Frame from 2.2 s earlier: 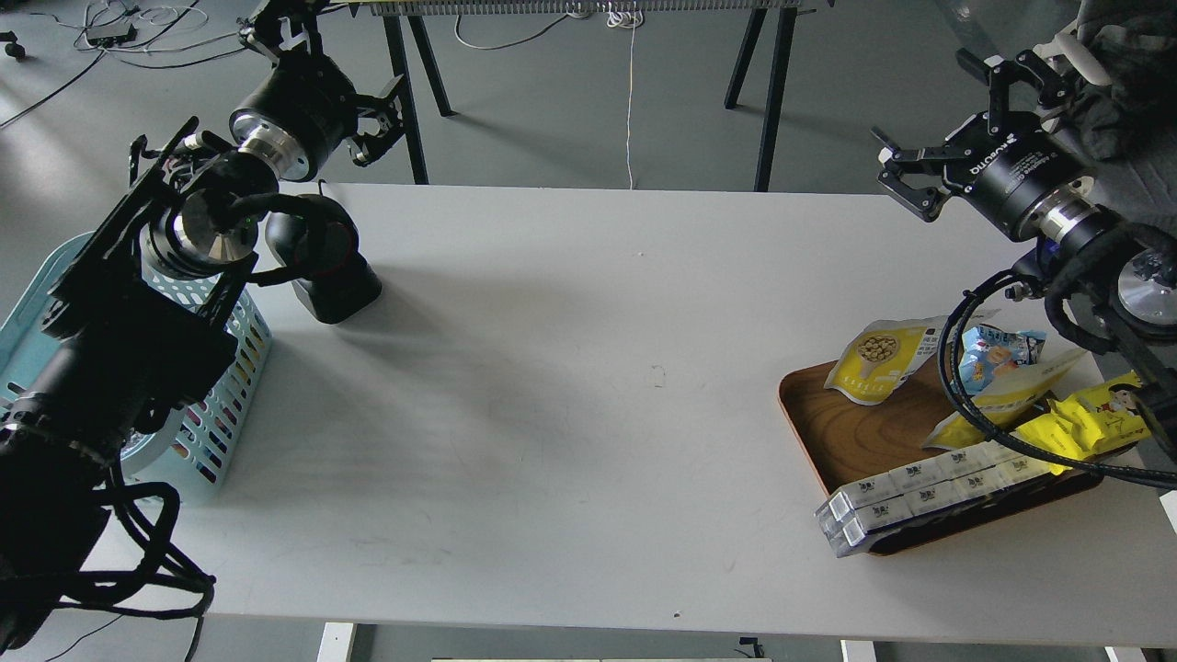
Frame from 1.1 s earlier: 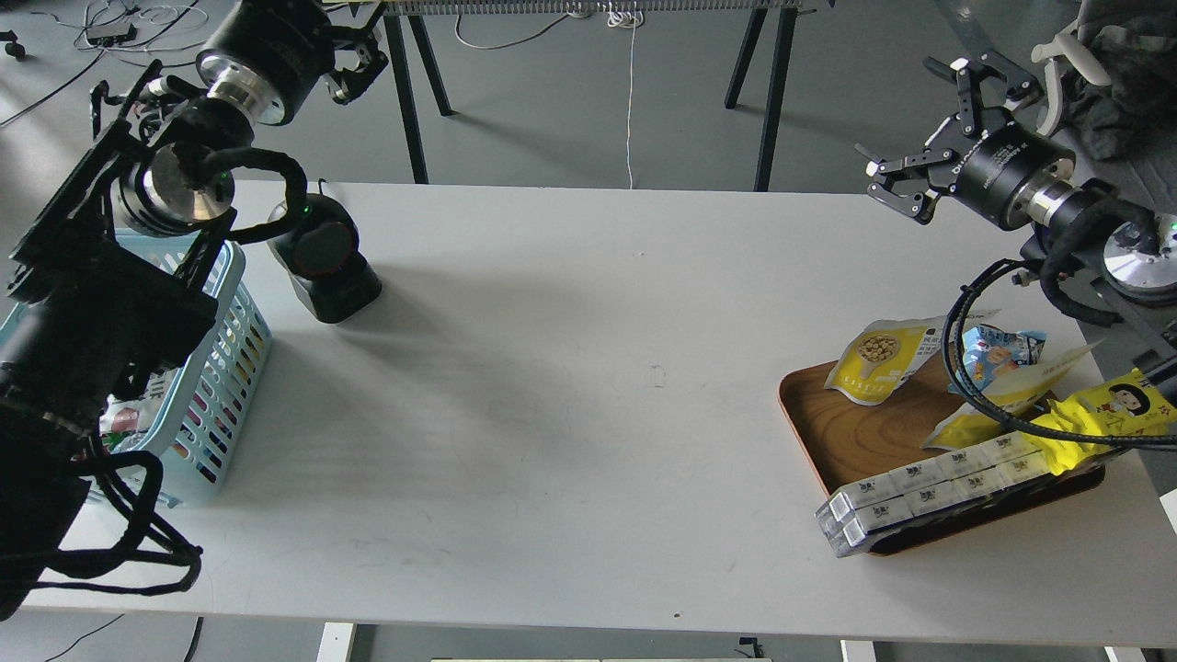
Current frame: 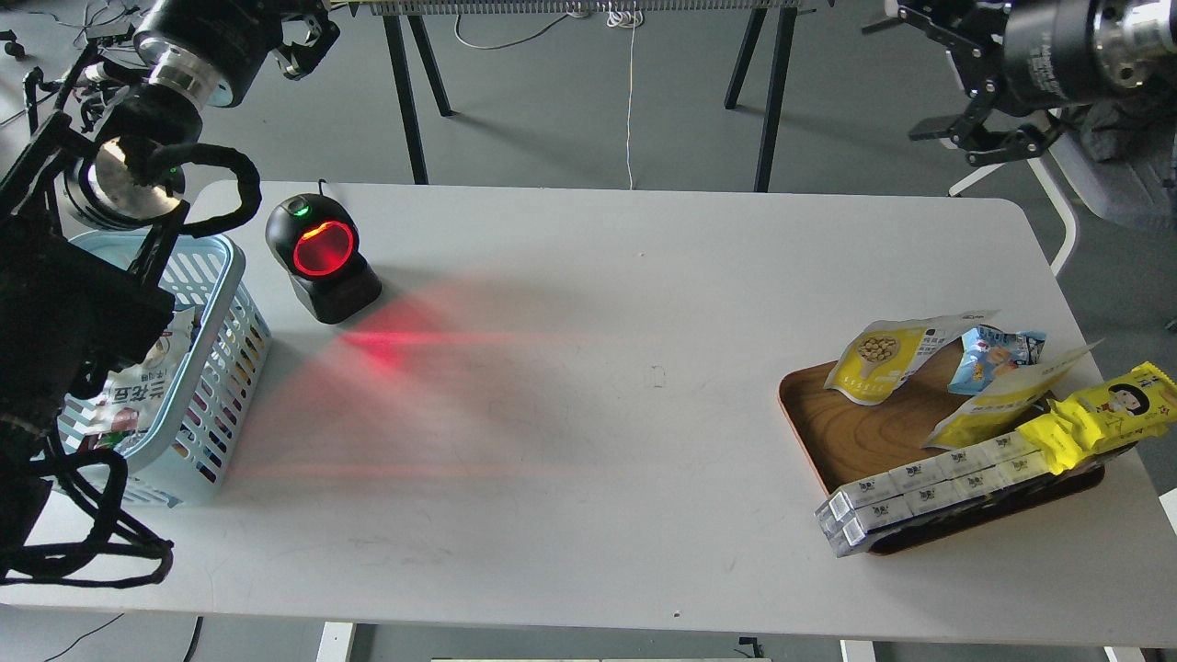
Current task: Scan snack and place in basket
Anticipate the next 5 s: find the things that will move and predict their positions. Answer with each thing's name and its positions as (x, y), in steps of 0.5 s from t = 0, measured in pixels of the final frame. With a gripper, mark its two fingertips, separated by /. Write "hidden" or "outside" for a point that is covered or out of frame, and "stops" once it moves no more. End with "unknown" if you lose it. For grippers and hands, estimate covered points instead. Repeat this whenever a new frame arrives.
yellow and white snack pouch: (894, 355) (894, 355) (894, 355) (894, 355) (873, 332) (845, 300) (817, 269) (657, 288) (602, 354) (610, 349) (611, 349)
robot's left gripper: outside outside outside outside outside outside outside outside outside outside outside/(304, 5)
robot's right gripper: (878, 28)/(917, 127) (983, 113)/(1018, 210) (917, 222)/(938, 312) (909, 274)/(922, 347) (906, 317)/(906, 320) (890, 298)/(890, 298) (828, 218)/(828, 218) (652, 252)/(652, 252) (595, 308)/(600, 321) (583, 258)/(616, 337) (660, 145)/(673, 237)

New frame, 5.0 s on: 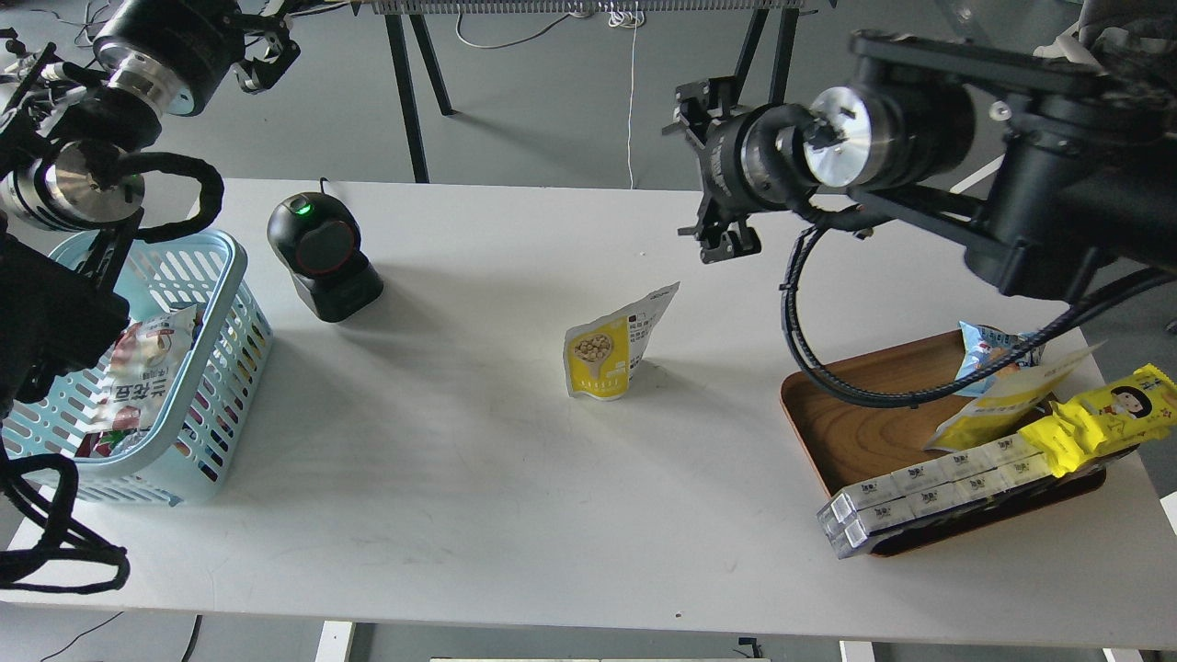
yellow and white snack pouch: (611, 349) (611, 349) (611, 349) (611, 349) (611, 349) (611, 349) (623, 344) (626, 314) (563, 241) (470, 213) (400, 293)
robot's left gripper: outside/(304, 6) outside outside/(231, 25) (487, 199)/(415, 141) (629, 315)/(577, 246) (612, 327)/(588, 297) (601, 314)/(601, 314) (611, 285)/(611, 285) (530, 164)/(530, 164) (418, 164)/(418, 164) (359, 249)/(359, 249)
robot's right gripper: (664, 142)/(677, 234) outside/(853, 99) outside/(936, 87) (1011, 72)/(937, 145) (1003, 102)/(933, 172) (994, 110)/(925, 179) (985, 111)/(917, 181) (985, 109)/(917, 178) (983, 100)/(914, 171) (978, 97)/(910, 168) (972, 99)/(905, 170)

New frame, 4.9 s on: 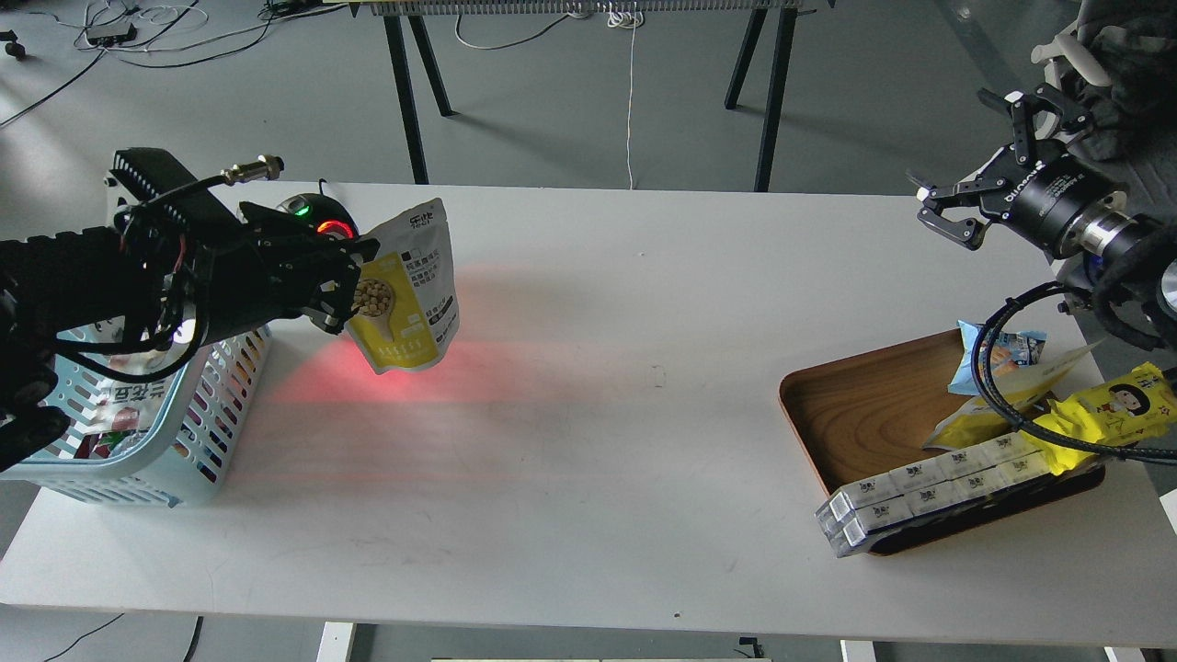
yellow and white snack pouch: (403, 292) (390, 296) (472, 248) (482, 223) (436, 250) (428, 267) (379, 208) (288, 88) (103, 118) (41, 301) (59, 363)
robot's left gripper: (363, 244)/(363, 244) (352, 250)/(352, 250) (433, 202)/(433, 202) (442, 175)/(442, 175) (399, 215)/(399, 215) (395, 224)/(395, 224) (383, 216)/(383, 216) (238, 3)/(238, 3) outside outside (13, 317)/outside
robot's right gripper: (975, 98)/(908, 169) (964, 103)/(898, 174) (964, 103)/(898, 174) (965, 103)/(900, 175) (965, 104)/(900, 175) (965, 104)/(900, 175) (963, 107)/(898, 178) (963, 106)/(898, 177) (960, 98)/(895, 170) (952, 99)/(887, 171) (942, 108)/(880, 180)

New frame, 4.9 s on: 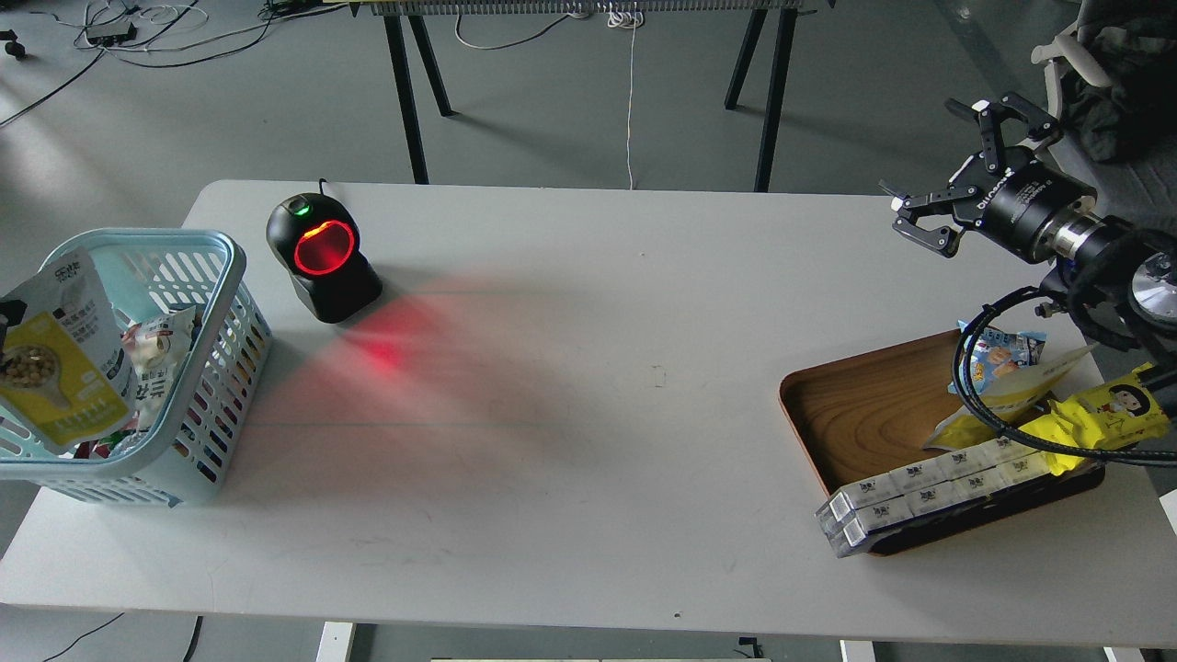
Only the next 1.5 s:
yellow and white snack pouch: (59, 357) (61, 393) stops
robot's left gripper: (2, 314)/outside (33, 294)/outside outside outside
robot's right gripper: (943, 108)/(881, 180) (942, 105)/(879, 177) (936, 70)/(871, 145) (924, 53)/(856, 132)

